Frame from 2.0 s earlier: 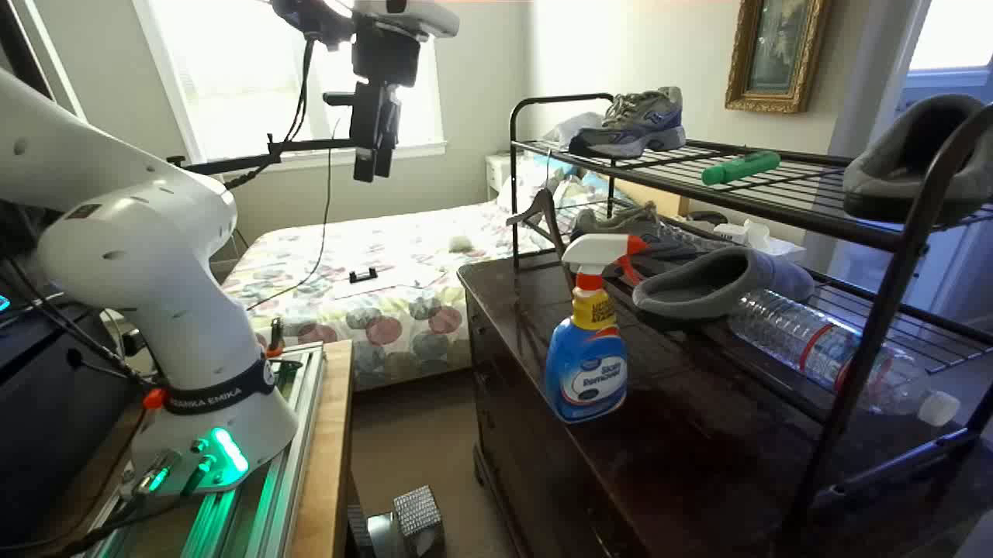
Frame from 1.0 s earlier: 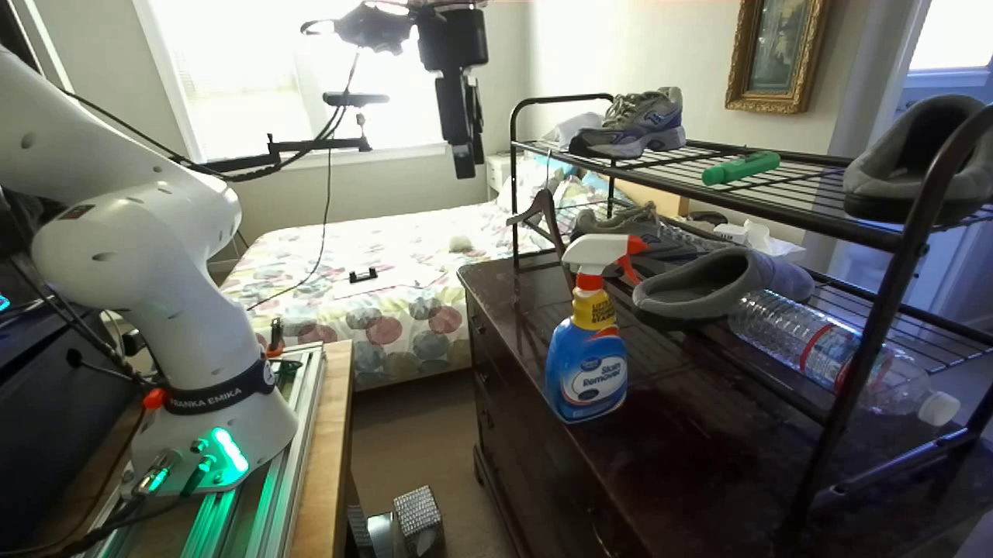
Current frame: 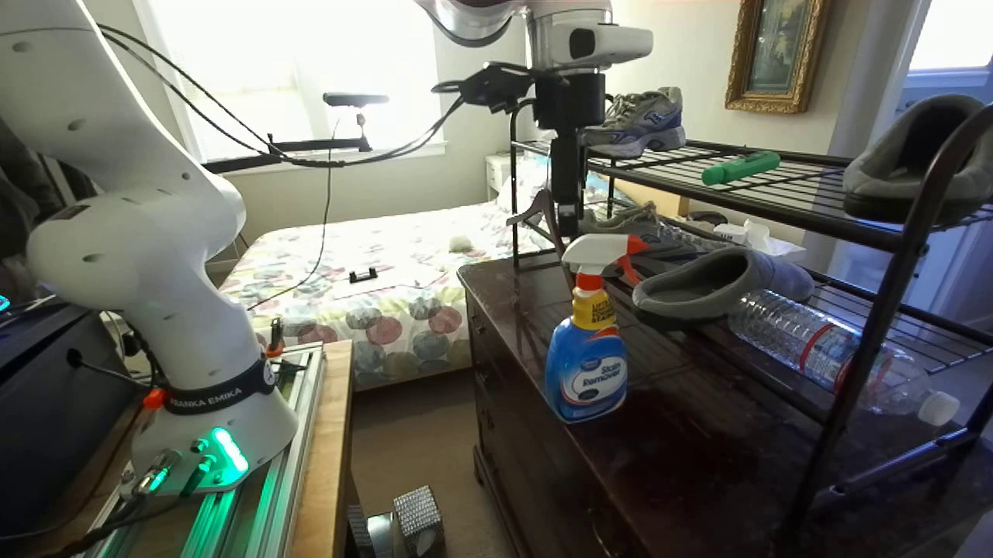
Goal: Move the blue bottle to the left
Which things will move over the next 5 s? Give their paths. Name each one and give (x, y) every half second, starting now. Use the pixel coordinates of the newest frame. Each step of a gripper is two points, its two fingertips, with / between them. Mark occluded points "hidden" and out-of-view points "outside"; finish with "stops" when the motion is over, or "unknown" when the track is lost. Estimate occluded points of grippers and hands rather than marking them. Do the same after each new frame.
blue spray bottle: (590, 341) (590, 341) (590, 341) (590, 341) (590, 341) (590, 341) (590, 341) (590, 341) (567, 319) (532, 280) (502, 257)
gripper: (570, 237)/(577, 222) (581, 259)/(582, 236) (582, 263)/(583, 241) (580, 268)/(581, 245) (579, 285)/(581, 260) (588, 282)/(589, 257) (588, 284)/(589, 268) (588, 284)/(589, 273) (568, 263)/(568, 255) (530, 218)/(525, 213) (501, 198)/(489, 195)

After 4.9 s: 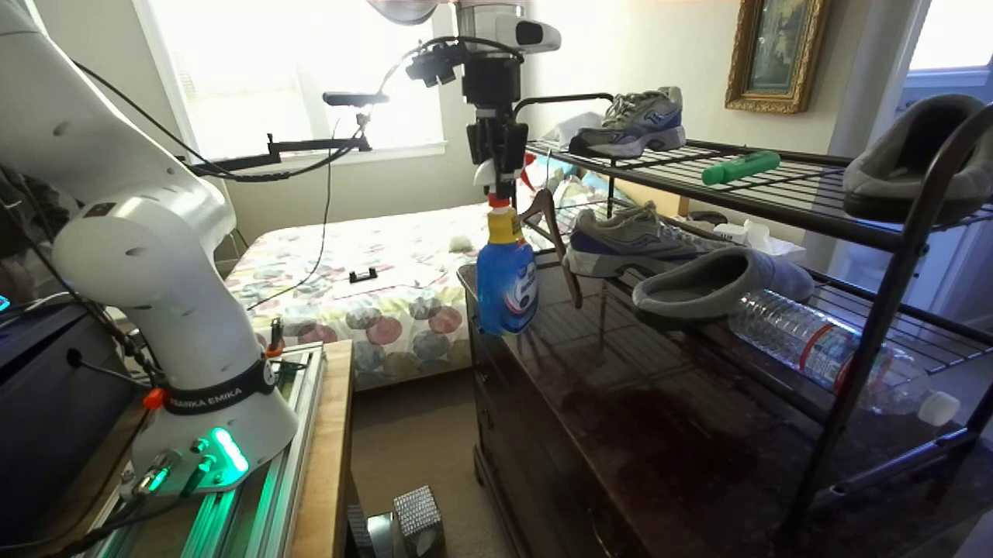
blue spray bottle: (506, 259) (480, 246) (480, 251) (482, 258) (495, 242) (497, 234) (492, 231) (487, 231) stops
gripper: (505, 200)/(494, 196) (481, 189)/(466, 189) (477, 199)/(461, 198) (484, 207)/(468, 207) (497, 192)/(480, 193) (496, 187)/(480, 189) (492, 188)/(477, 191) (487, 184)/(472, 187) (479, 196)/(465, 198) stops

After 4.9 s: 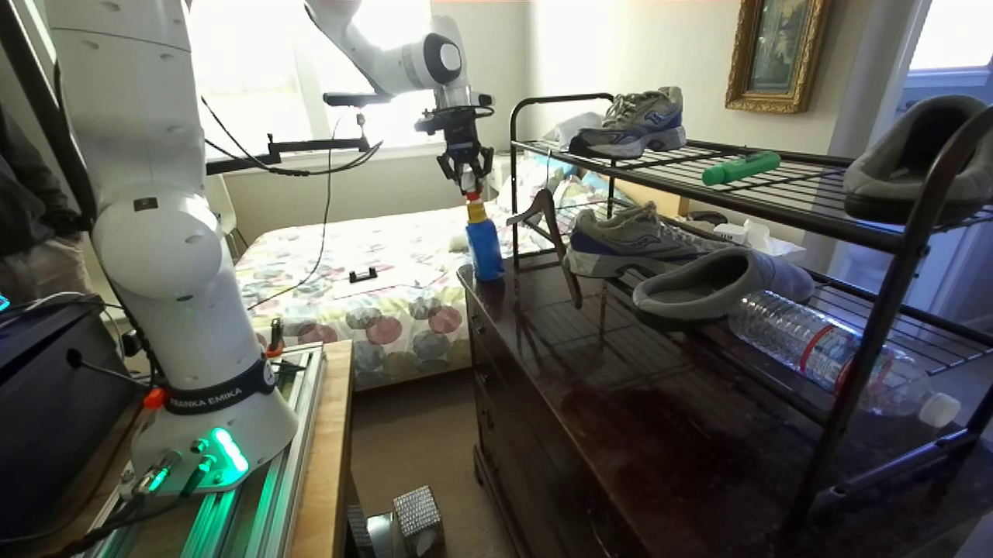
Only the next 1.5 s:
gripper: (480, 193)/(467, 195) (483, 189)/(467, 191) (484, 170)/(452, 174) (470, 162)/(441, 169)

